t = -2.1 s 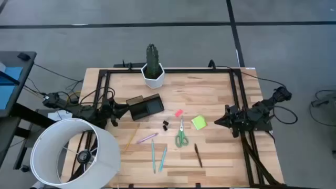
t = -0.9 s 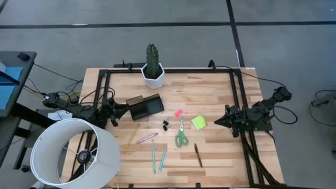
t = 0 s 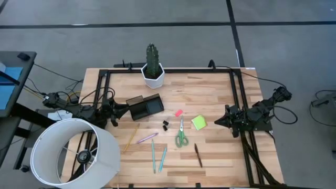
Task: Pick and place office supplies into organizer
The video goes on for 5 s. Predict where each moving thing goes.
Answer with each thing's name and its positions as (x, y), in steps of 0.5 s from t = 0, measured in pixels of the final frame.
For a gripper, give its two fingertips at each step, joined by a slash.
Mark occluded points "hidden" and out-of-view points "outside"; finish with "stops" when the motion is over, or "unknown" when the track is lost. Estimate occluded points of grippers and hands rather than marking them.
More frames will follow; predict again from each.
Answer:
robot's left gripper: (129, 106)/(130, 109) (129, 106)/(130, 109) (129, 106)/(130, 109) (129, 106)/(130, 108) (123, 95)/(124, 97) (122, 89)/(122, 92) (136, 86)/(138, 90) stops
robot's right gripper: (214, 122)/(214, 122) (214, 122)/(214, 122) (214, 122)/(214, 122) (214, 122)/(214, 122) (214, 122)/(214, 122) (214, 122)/(214, 122) (228, 105)/(228, 105) (219, 106)/(219, 106) (201, 116)/(201, 116) (197, 112)/(198, 110) (201, 115)/(203, 112)

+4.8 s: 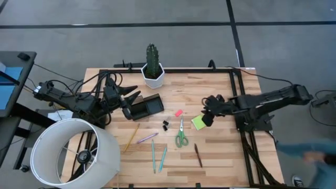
green sticky note pad: (199, 122) (199, 122) (198, 122) (194, 120) (172, 97) (157, 96) (152, 104) (153, 104) stops
robot's left gripper: (138, 86)/(140, 91) (138, 86)/(140, 90) (138, 86)/(140, 90) (138, 86)/(140, 90) (138, 86)/(140, 90) (136, 83)/(139, 87) (135, 82)/(138, 86) (137, 85)/(139, 89) (142, 115)/(144, 118) (152, 131)/(154, 134) (155, 150)/(156, 152)
robot's right gripper: (201, 112)/(203, 109) (201, 119)/(204, 116) (200, 121)/(203, 118) (198, 118)/(198, 117) (173, 83)/(173, 83) (160, 93)/(160, 93) (156, 98)/(157, 97) (161, 99)/(162, 97) (172, 94)/(173, 92) (197, 90)/(197, 88) (200, 94)/(200, 91)

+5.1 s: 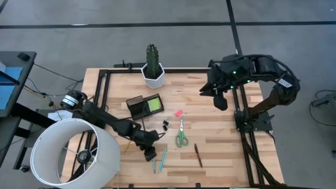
green-handled scissors: (182, 135) (182, 135) (182, 135) (182, 135) (182, 135) (182, 135) (182, 135) (182, 135) (181, 135) (175, 129) (172, 114)
robot's left gripper: (155, 152)/(156, 155) (160, 149)/(162, 152) (171, 128)/(174, 131) (174, 136)/(176, 139) (174, 137)/(177, 139) (172, 136)/(175, 139) (175, 136)/(178, 138) (176, 135)/(179, 137) (174, 138)/(177, 140) (169, 133)/(169, 133) (165, 111)/(165, 111)
robot's right gripper: (200, 95)/(200, 92) (200, 96)/(200, 94) (201, 94)/(201, 91) (207, 82)/(208, 79) (209, 82)/(210, 79) (209, 82)/(210, 80) (209, 82)/(210, 80) (209, 82)/(210, 80) (210, 82)/(210, 80) (212, 84)/(212, 82) (208, 86)/(208, 83)

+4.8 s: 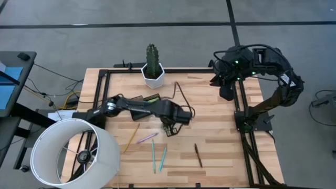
green-handled scissors: (172, 121) (171, 104) (143, 100) (134, 109) (130, 111) (129, 110) (128, 110) (129, 111) (129, 111) hidden hidden
robot's left gripper: (166, 119)/(166, 119) (163, 101)/(163, 101) (136, 101)/(136, 101) (124, 118)/(124, 118) (127, 111)/(127, 111) (125, 113)/(125, 113) (124, 108)/(126, 108) (123, 105)/(126, 105) (129, 92)/(129, 92) (133, 121)/(133, 121) (137, 125)/(137, 125)
robot's right gripper: (209, 85)/(209, 82) (209, 86)/(209, 84) (209, 86)/(209, 84) (207, 85)/(207, 83) (207, 85)/(207, 83) (207, 85)/(207, 83) (207, 85)/(207, 83) (206, 88)/(205, 85) (201, 101)/(200, 99) (201, 99)/(200, 96) (202, 99)/(202, 96)

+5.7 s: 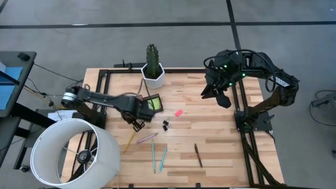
green sticky note pad: (154, 104) (154, 104) (154, 104) (154, 104) (154, 104) (154, 104) (154, 104) (154, 104) (166, 113) stops
black mesh desk organizer: (145, 107) (145, 107) (145, 107) (145, 107) (145, 107) (145, 107) (145, 107) (145, 107) (156, 111) stops
robot's left gripper: (128, 117)/(128, 117) (131, 103)/(131, 103) (131, 115)/(133, 116) (129, 111)/(132, 115) (126, 111)/(128, 114) (127, 109)/(129, 113) (126, 107)/(129, 113) (117, 111)/(119, 115) (127, 105)/(128, 106) stops

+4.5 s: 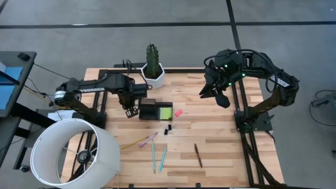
robot's left gripper: (127, 106)/(127, 106) (129, 104)/(130, 105) (131, 100)/(132, 103) (142, 95)/(145, 98) (143, 132)/(145, 134) (138, 144)/(140, 146) stops
robot's right gripper: (200, 97)/(199, 95) (200, 97)/(199, 95) (200, 97)/(199, 95) (200, 97)/(199, 95) (209, 106)/(208, 104) (203, 102)/(202, 99) stops

